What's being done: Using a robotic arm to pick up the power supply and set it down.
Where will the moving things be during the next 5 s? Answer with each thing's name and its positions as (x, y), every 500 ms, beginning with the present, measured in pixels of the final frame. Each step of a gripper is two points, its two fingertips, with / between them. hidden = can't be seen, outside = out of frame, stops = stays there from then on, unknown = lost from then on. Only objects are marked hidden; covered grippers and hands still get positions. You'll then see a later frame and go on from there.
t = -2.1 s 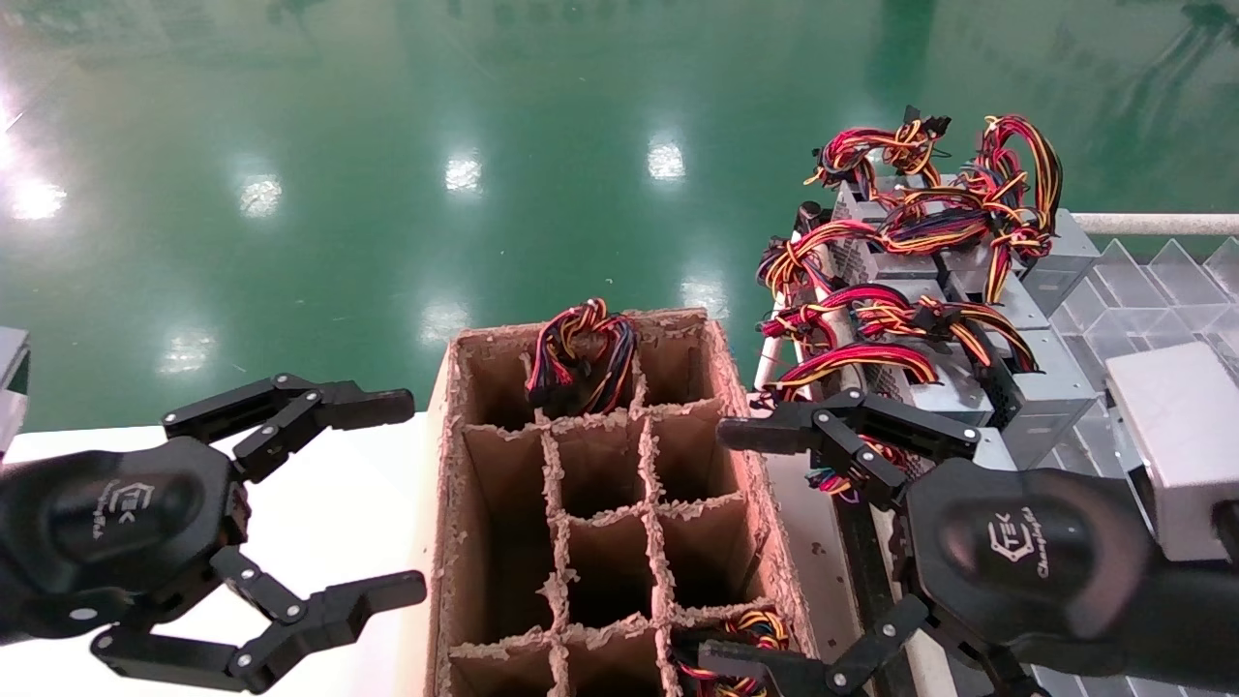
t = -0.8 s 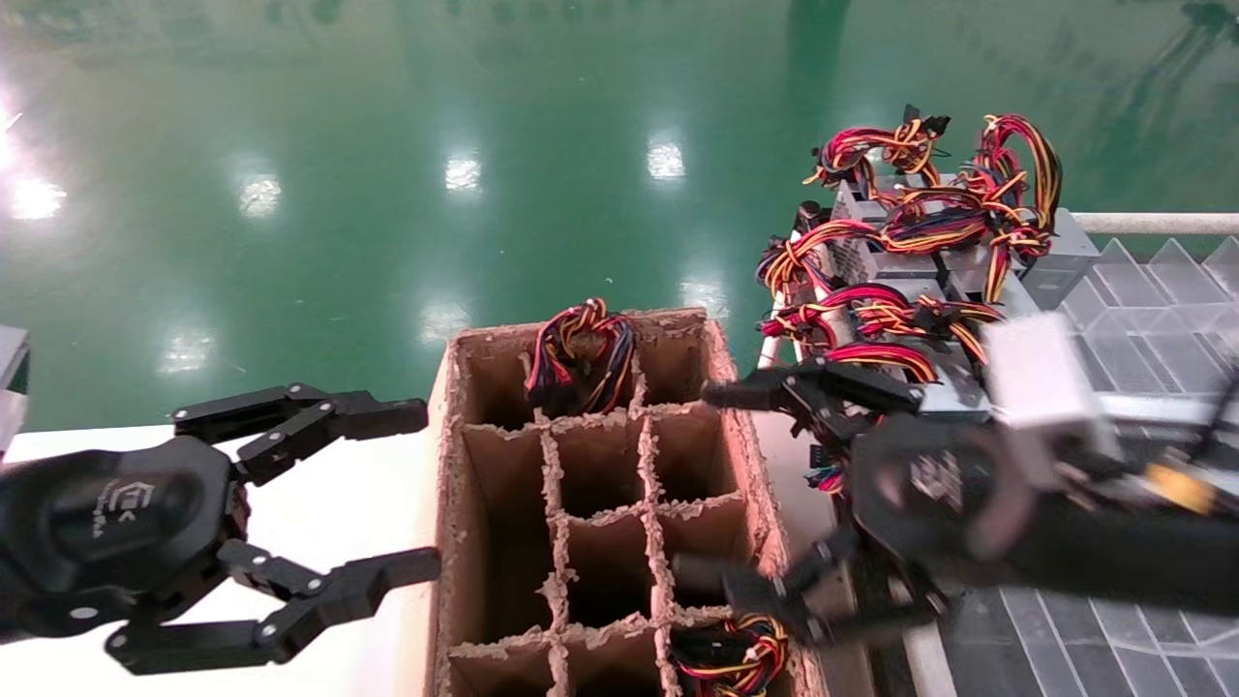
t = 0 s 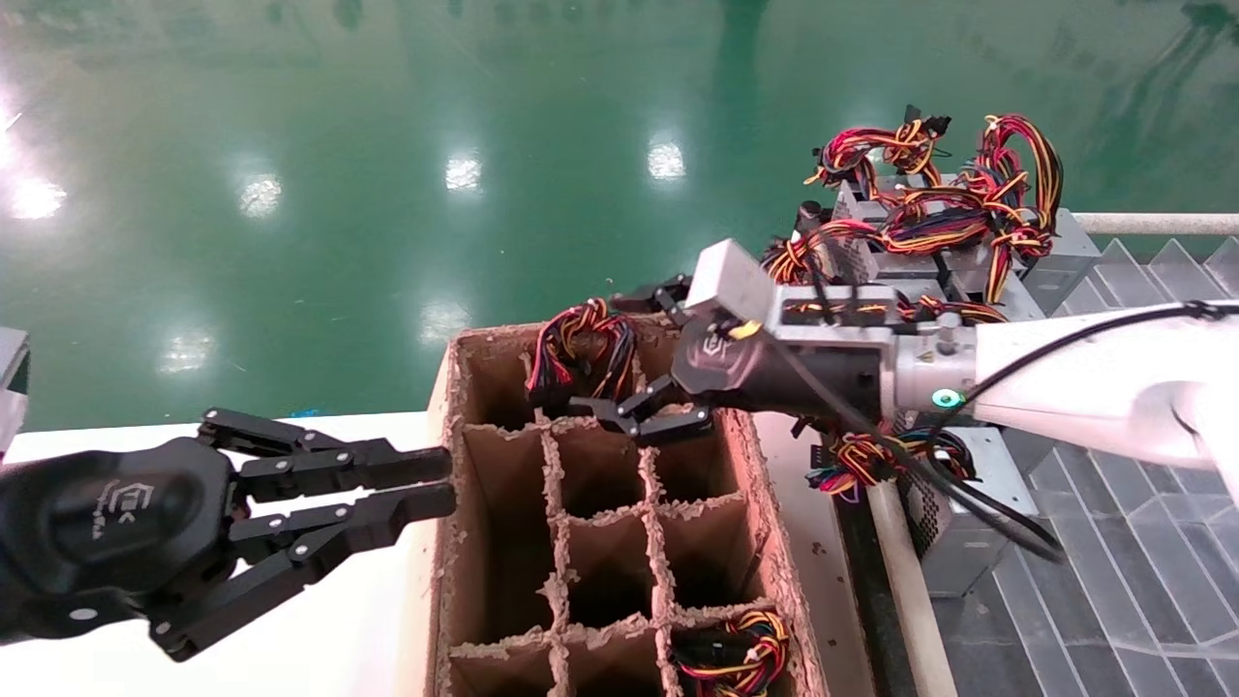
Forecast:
grey power supply with coloured cables: (585, 383) (585, 383) (589, 381) (589, 370) (587, 358) (582, 331) (598, 269) (724, 173) (938, 98) (1160, 120) (1209, 200)
robot's right gripper: (585, 414)/(612, 332) (584, 375)/(610, 309) (590, 352)/(608, 317) (595, 331)/(602, 318) (580, 318)/(584, 310) (536, 260)/(540, 251) (575, 117)/(578, 105) outside outside outside outside

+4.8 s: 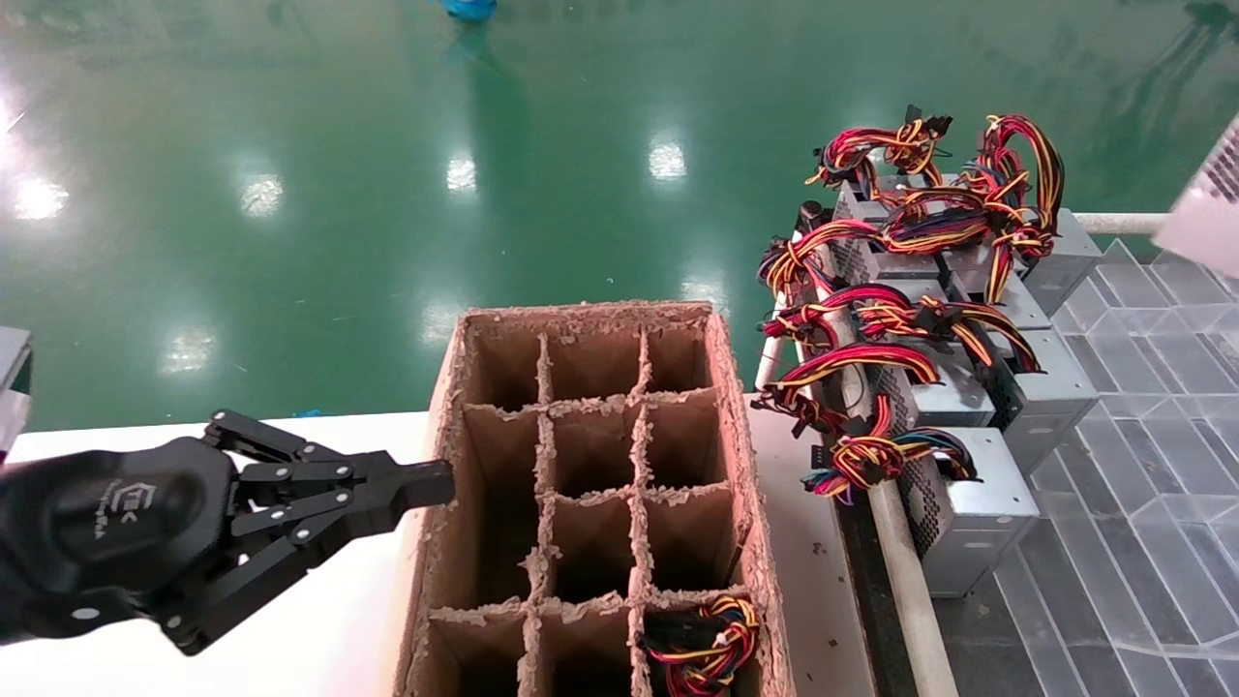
grey power supply with coloured cables: (1237, 178) (1163, 233) (1111, 265) (1102, 267) (1102, 271) (1107, 263) (1129, 266) (1096, 265) (1111, 261) (1116, 268) (1136, 277)
robot's right gripper: outside outside (1208, 67)/(1219, 60) (1200, 81)/(1210, 73) (1161, 103)/(1171, 96) (1158, 88)/(1168, 81) outside (1157, 95)/(1167, 88) (1194, 82)/(1205, 75) (1221, 86)/(1233, 79) (1221, 94)/(1233, 87)

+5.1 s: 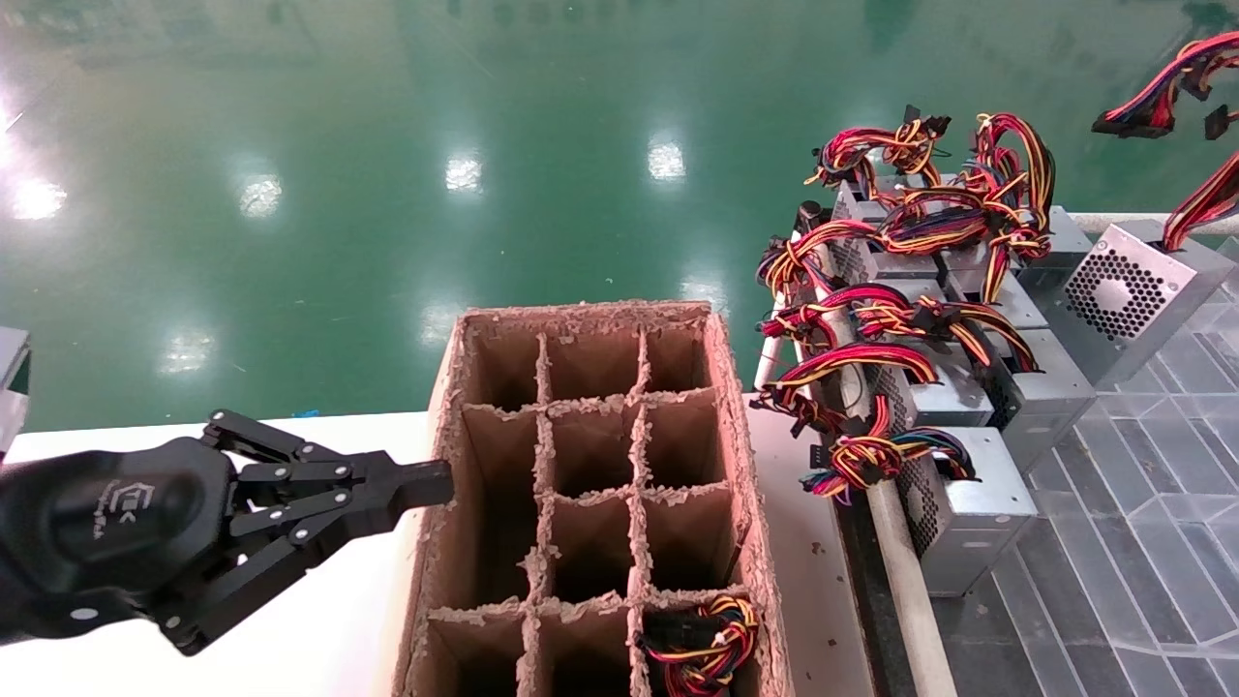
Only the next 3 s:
grey power supply with coloured cables: (1140, 279) (1078, 261) (1071, 282) (1069, 293) stops
robot's right gripper: (1203, 97)/(1214, 91) (1107, 97)/(1117, 90) (1095, 135)/(1104, 130) (1075, 166)/(1085, 160) (1055, 146)/(1083, 125) (988, 148)/(1049, 91) (881, 226)/(945, 148)

